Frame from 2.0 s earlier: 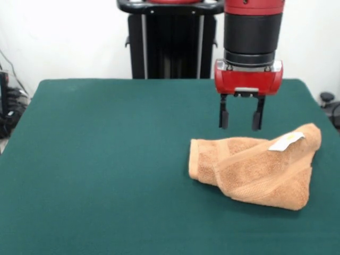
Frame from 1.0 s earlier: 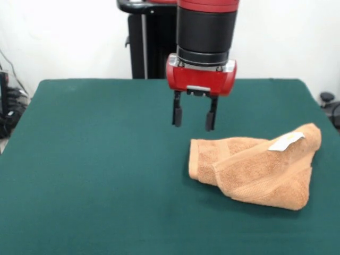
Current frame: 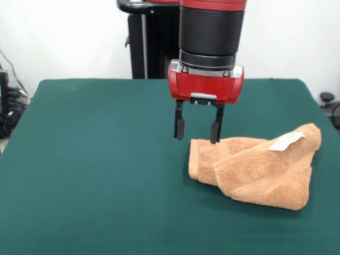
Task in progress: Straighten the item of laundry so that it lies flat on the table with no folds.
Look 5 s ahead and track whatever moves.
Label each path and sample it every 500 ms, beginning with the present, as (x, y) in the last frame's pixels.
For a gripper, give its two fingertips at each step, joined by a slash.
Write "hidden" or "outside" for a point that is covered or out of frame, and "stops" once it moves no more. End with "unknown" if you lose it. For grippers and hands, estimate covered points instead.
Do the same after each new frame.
gripper: (213, 145)/(187, 141) (213, 151)/(188, 148) (212, 154)/(188, 151) (211, 158)/(188, 155) (213, 166)/(191, 164) (214, 171)/(193, 168) (214, 170)/(192, 167) (195, 145)/(172, 140) (171, 130)/(148, 124) (171, 130)/(148, 124) (174, 130)/(151, 125)

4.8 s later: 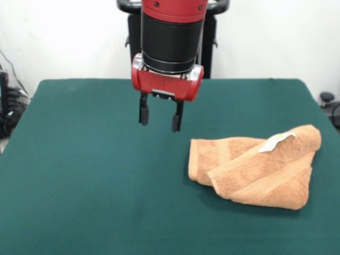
gripper: (172, 130)/(148, 124) (175, 130)/(152, 124) (180, 128)/(158, 123) (180, 128)/(158, 123) (185, 131)/(163, 127) (195, 135)/(173, 131) (199, 137)/(176, 133) (200, 140)/(178, 136) (204, 144)/(182, 141) (212, 149)/(191, 146) (214, 152)/(193, 149)

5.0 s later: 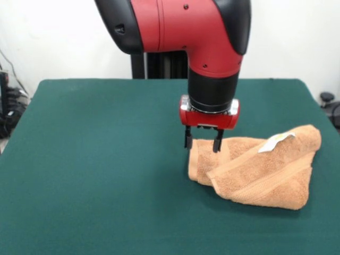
gripper: (213, 151)/(193, 149) (212, 152)/(192, 149) (212, 152)/(192, 149) (212, 152)/(192, 149) (212, 152)/(191, 149) (211, 152)/(190, 149) (210, 152)/(189, 150) (209, 152)/(189, 150) (209, 153)/(189, 150) (205, 155)/(184, 152) (198, 158)/(177, 155)

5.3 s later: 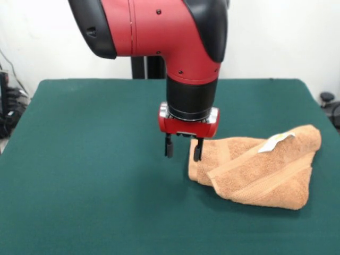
gripper: (195, 160)/(174, 157) (192, 161)/(171, 158) (198, 162)/(177, 159) (207, 162)/(187, 159) (209, 164)/(189, 162) (209, 170)/(190, 168) (209, 170)/(190, 168) (206, 170)/(196, 169) (201, 169)/(201, 169) (200, 169)/(200, 169) (199, 166)/(199, 166)

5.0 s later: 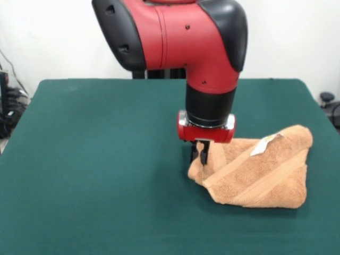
orange towel: (254, 169) (249, 166) (234, 158) (230, 156) (231, 157) (223, 154) (204, 137) (178, 112) (177, 107) (191, 107) (190, 111)
gripper: (199, 166)/(199, 166) (199, 147)/(199, 147) (197, 122)/(197, 122) (202, 113)/(202, 113) (209, 111)/(209, 111) (206, 112)/(206, 112) (179, 93)/(179, 93) (162, 64)/(162, 64) (186, 57)/(186, 57) (212, 57)/(212, 57) (207, 64)/(207, 64)

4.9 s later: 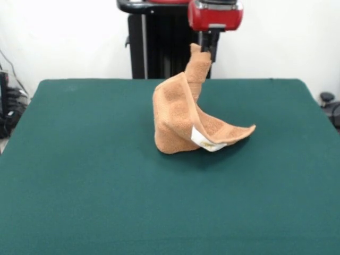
orange towel: (191, 110) (185, 114) (183, 115) (184, 110) (199, 87) (192, 71) (184, 66) (182, 66) (177, 69) (176, 96) (178, 135)
gripper: (210, 61)/(210, 61) (202, 68)/(202, 68) (182, 68)/(182, 68) (186, 64)/(186, 64) (191, 35)/(191, 35) (198, 16)/(198, 16) (197, 13)/(197, 13) (196, 12)/(196, 12) (192, 12)/(192, 12) (188, 24)/(187, 24) (199, 68)/(178, 67)

